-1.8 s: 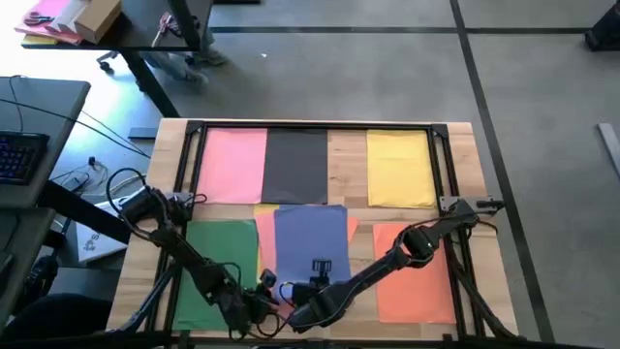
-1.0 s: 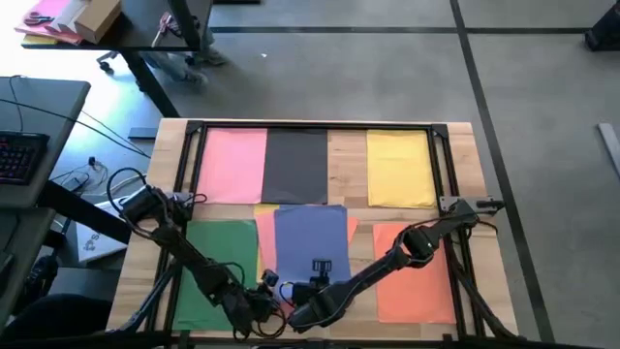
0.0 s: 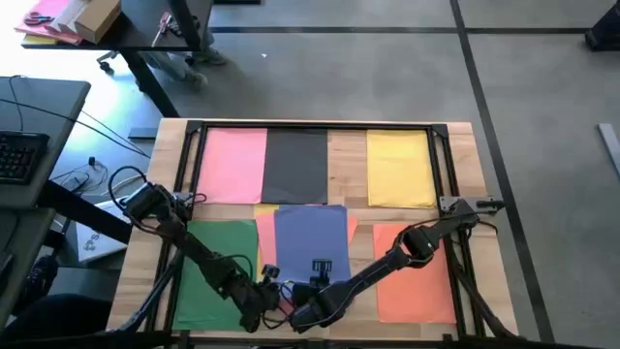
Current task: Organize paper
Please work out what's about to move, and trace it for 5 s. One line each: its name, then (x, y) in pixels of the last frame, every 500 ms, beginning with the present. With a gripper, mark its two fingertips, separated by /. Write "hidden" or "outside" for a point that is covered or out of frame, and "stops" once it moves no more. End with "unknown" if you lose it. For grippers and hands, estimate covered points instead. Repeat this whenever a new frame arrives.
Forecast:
pink paper sheet: (295, 259) (307, 256) (307, 256) (307, 256) (309, 256) (311, 256) (312, 256) (313, 255) (314, 254) (310, 251) (286, 236)
blue paper stack: (312, 252) (325, 249) (323, 245) (324, 246) (324, 247) (325, 248) (326, 248) (327, 247) (328, 246) (330, 245) (325, 250)
orange paper sheet: (313, 252) (325, 250) stops
yellow paper sheet: (290, 245) (301, 243) (301, 243) (301, 243) (303, 242) (305, 240) (306, 239) (307, 236) stops
left gripper: (284, 290)/(288, 297) (265, 275)/(270, 285) (274, 288)/(278, 297) (284, 293)/(288, 301) (288, 288)/(292, 296) (293, 284)/(297, 291) (296, 281)/(299, 287) (296, 281)/(299, 286) (297, 281)/(299, 285) (287, 277)/(288, 280) (253, 247)/(255, 250)
right gripper: (316, 282)/(321, 283) (325, 278)/(330, 279) (325, 274)/(330, 275) (325, 275)/(330, 276) (325, 276)/(330, 277) (325, 277)/(330, 278) (326, 277)/(331, 278) (326, 276)/(331, 277) (327, 275)/(332, 276) (329, 275)/(333, 276) (327, 281)/(332, 282)

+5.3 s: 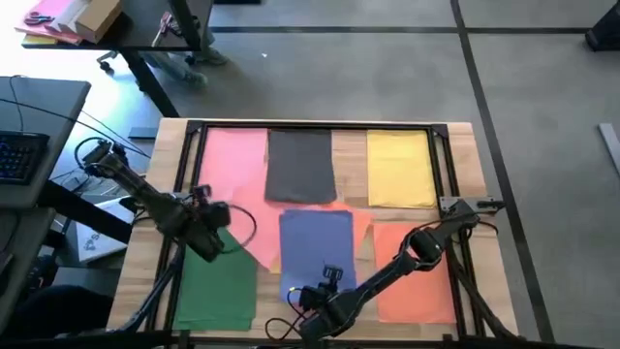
pink paper sheet: (261, 219) (243, 202) (227, 186) (219, 179) (216, 173) (217, 169) stops
left gripper: (228, 209)/(230, 212) (220, 200)/(222, 203) (212, 192)/(213, 195) (205, 187)/(208, 190) (202, 185)/(205, 187) (205, 188)/(208, 189) (207, 197)/(210, 198) (206, 192)/(208, 193) (203, 187)/(207, 188) (200, 182)/(206, 185) (246, 170)/(253, 163)

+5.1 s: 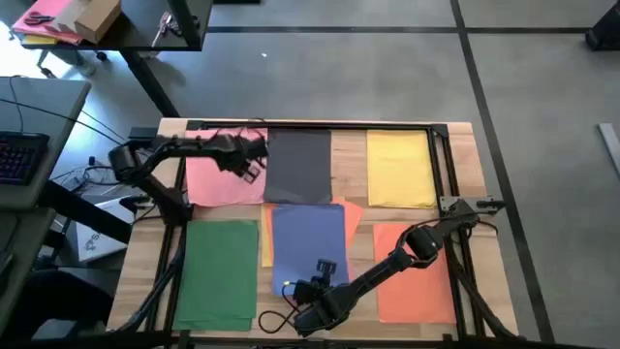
pink paper sheet: (222, 167) (232, 169) stops
left gripper: (258, 168)/(264, 158) (265, 168)/(273, 160) (285, 170)/(292, 160) (282, 168)/(289, 158) (284, 169)/(291, 159) (298, 174)/(305, 167) (291, 170)/(297, 161) (276, 164)/(284, 155) (283, 162)/(290, 151) (277, 159)/(285, 149) (274, 159)/(282, 150)

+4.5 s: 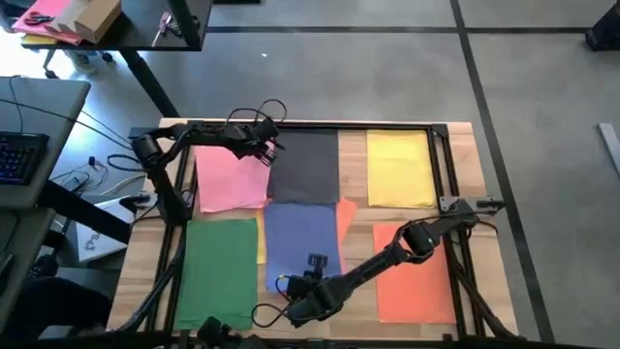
blue paper stack: (302, 246) (302, 246) (302, 245) (302, 244) (305, 237) (310, 238) (312, 266) (312, 270) stops
left gripper: (277, 159)/(285, 149) (274, 159)/(282, 150) (272, 160)/(280, 150) (268, 159)/(275, 151) (268, 159)/(274, 152) (271, 161)/(278, 154) (268, 164)/(275, 155) (265, 167)/(273, 158) (260, 172)/(269, 163) (250, 177)/(258, 167) (243, 171)/(248, 161)
right gripper: (309, 276)/(314, 277) (309, 276)/(314, 277) (309, 275)/(314, 276) (309, 274)/(314, 275) (311, 265)/(316, 266) (315, 265)/(319, 266) (314, 298)/(319, 299) (313, 304)/(322, 304) (308, 293)/(321, 293) (288, 209)/(301, 210) (276, 154)/(285, 157)

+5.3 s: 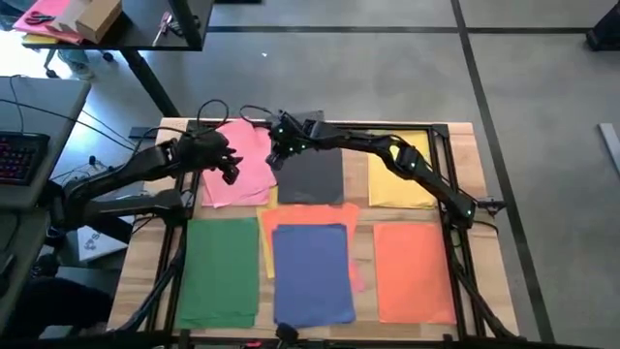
blue paper stack: (313, 273) (313, 273) (313, 274) (313, 276) (314, 281) stops
orange paper sheet: (311, 248) (311, 248) (311, 248) (312, 250) (314, 256) (316, 262) stops
yellow paper sheet: (295, 231) (295, 231) (296, 231) (297, 232) (299, 238) (301, 243) stops
left gripper: (239, 165)/(243, 157) (252, 153)/(247, 144) (255, 155)/(250, 145) (253, 155)/(248, 145) (252, 155)/(246, 145) (250, 154)/(244, 145) (256, 174)/(257, 164) (282, 192)/(287, 183) (285, 195)/(290, 187) stops
right gripper: (270, 155)/(278, 161) (268, 160)/(275, 167) (271, 168)/(277, 171) (275, 168)/(280, 170) (276, 172)/(282, 174) (277, 175)/(285, 177) (307, 149)/(320, 151) (331, 156)/(343, 159) (331, 157)/(342, 160) (328, 156)/(339, 159) (336, 159)/(346, 162)

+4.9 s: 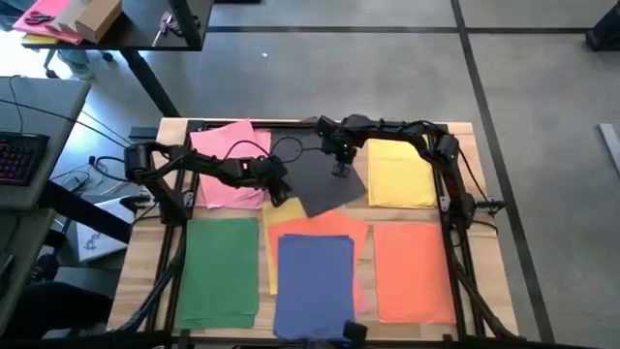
black paper stack: (314, 169) (314, 168) (310, 167) (310, 169) (311, 170) (312, 172) (311, 172) (307, 171) stops
left gripper: (287, 197)/(292, 188) (287, 197)/(292, 188) (287, 198)/(292, 190) (285, 200)/(290, 194) (283, 204)/(288, 199) (282, 208)/(287, 204) (276, 206)/(282, 202) (272, 207)/(278, 202) stops
right gripper: (337, 160)/(348, 163) (329, 154)/(339, 157) (335, 170)/(344, 172) (335, 171)/(344, 173) (330, 174)/(339, 175) (325, 177)/(333, 178) (336, 181)/(345, 182) (340, 183)/(348, 185) (329, 180)/(337, 182) stops

